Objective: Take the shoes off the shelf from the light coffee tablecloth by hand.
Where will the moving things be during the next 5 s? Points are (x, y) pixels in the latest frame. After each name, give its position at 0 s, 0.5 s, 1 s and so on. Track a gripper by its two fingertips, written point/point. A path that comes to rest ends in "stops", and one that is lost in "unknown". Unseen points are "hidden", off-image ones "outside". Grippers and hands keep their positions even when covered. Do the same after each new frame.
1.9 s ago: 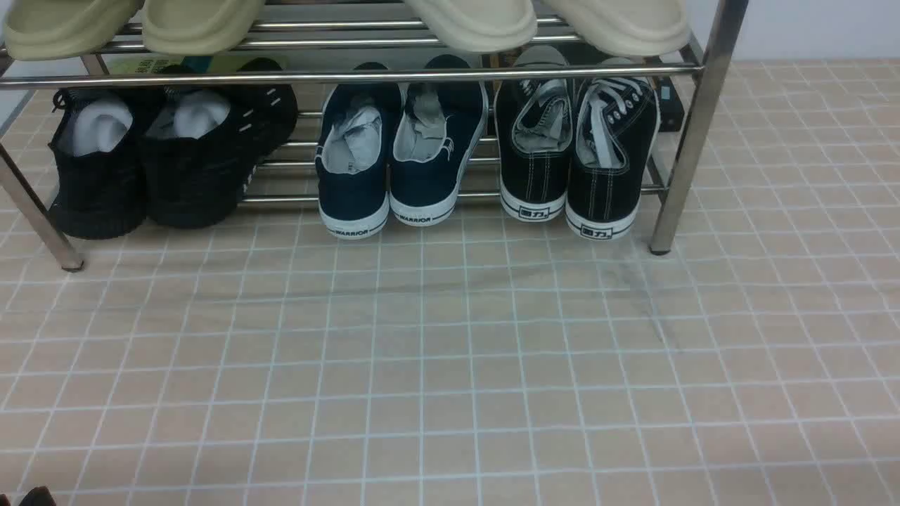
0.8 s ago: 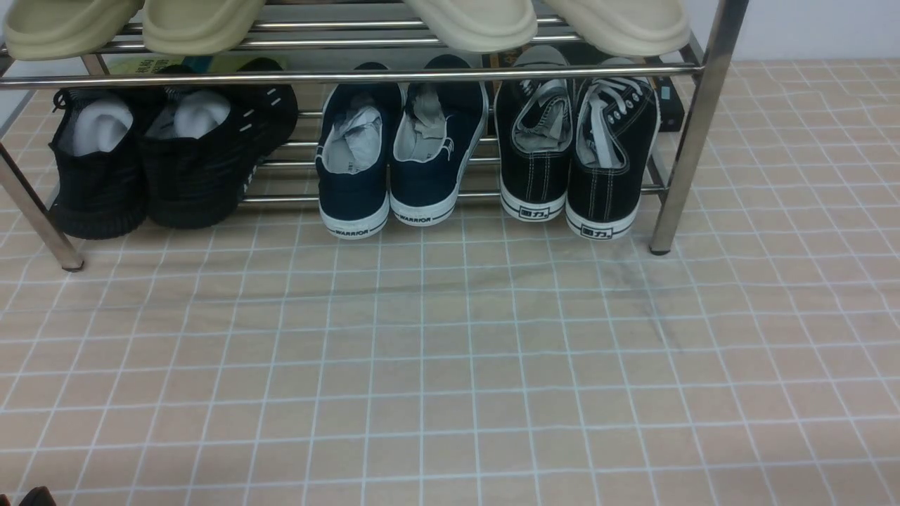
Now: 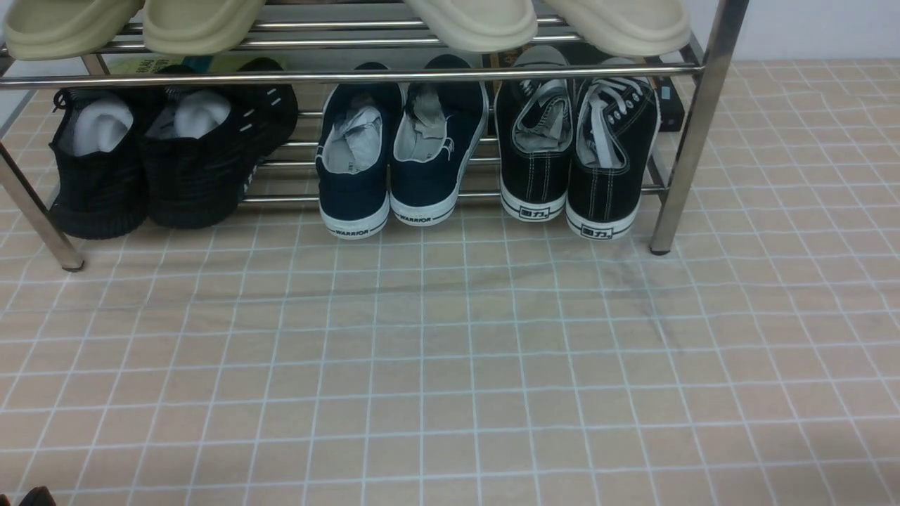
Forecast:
black canvas sneaker, left foot: (534, 136) (534, 136) (534, 136) (534, 136) (534, 136) (534, 136) (533, 142) (536, 155) (544, 153) (532, 93) (521, 305)
robot's right gripper: outside outside (886, 393)/(888, 393) (620, 334)/(626, 332) (495, 159)/(542, 154) (479, 150)/(526, 142) (504, 168)/(518, 164) (503, 166)/(505, 165) (531, 143)/(534, 142) (523, 54)/(527, 53) (515, 370)/(519, 366)

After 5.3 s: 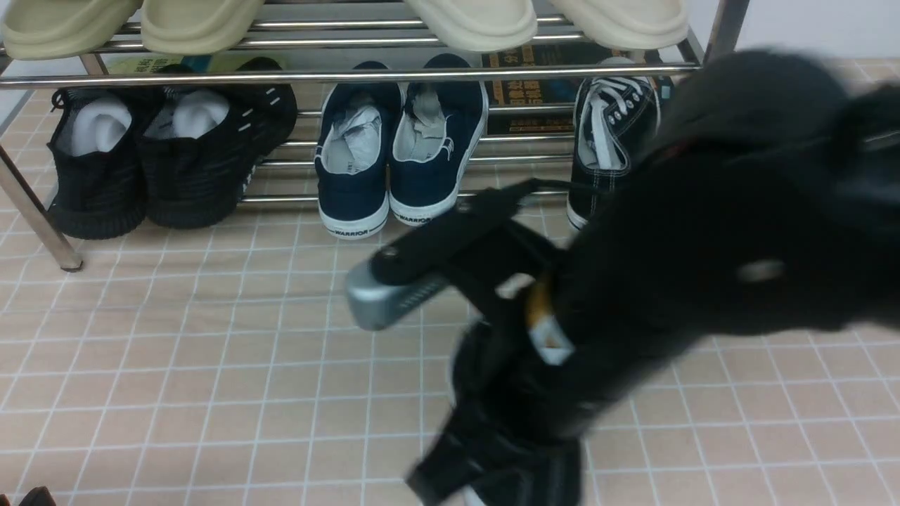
black canvas sneaker, left foot: (515, 433) (441, 370) (422, 354) (416, 359) (412, 369) stops
black canvas sneaker, right foot: (613, 150) (613, 150) (613, 150) (613, 150) (613, 150) (613, 150) (613, 150) (613, 150) (613, 150) (625, 189) (618, 255)
robot's right gripper: (483, 451)/(487, 448) (406, 402)/(409, 399) (385, 379)/(388, 376) (371, 394)/(378, 388) (356, 348)/(404, 308) (588, 170)/(588, 170) (622, 194)/(629, 192) (543, 162)/(588, 147) (549, 170)/(594, 157) (599, 188)/(600, 187) (613, 252)/(615, 250)

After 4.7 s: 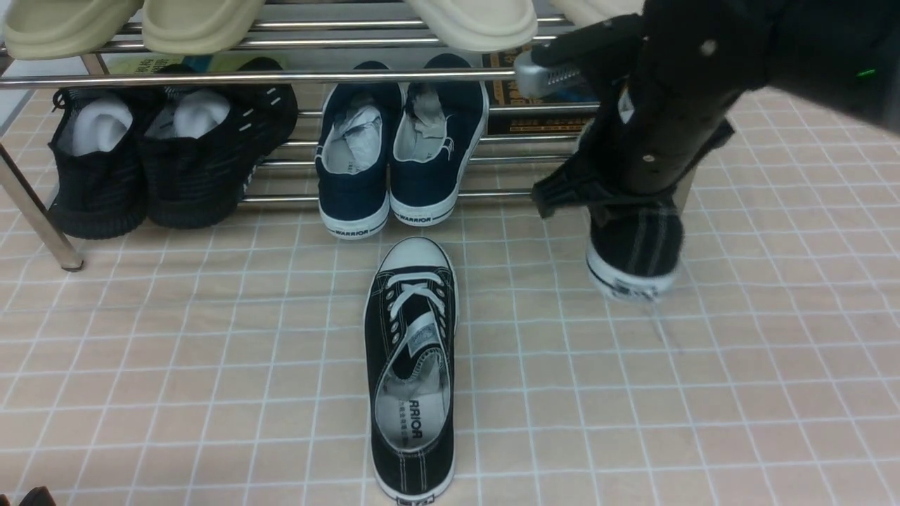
black canvas sneaker, right foot: (630, 204) (598, 278) (533, 301) (525, 306) (517, 312) (512, 323) (508, 342) stops
robot's right gripper: (604, 212)/(606, 211) (586, 323)/(588, 321) (514, 323)/(517, 321) (503, 338)/(506, 337) (483, 346)/(487, 345) (467, 362)/(474, 360) (464, 384)/(502, 370) (561, 257)/(561, 257) outside (799, 385)/(800, 384) (794, 383)/(796, 381)

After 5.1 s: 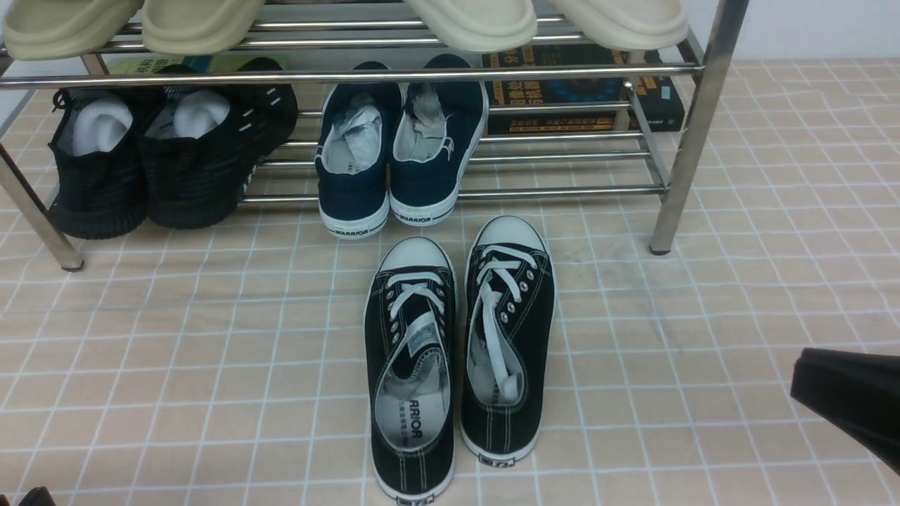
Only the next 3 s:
robot's right gripper: (794, 382)/(796, 381) (814, 417)/(816, 413) outside outside outside stops

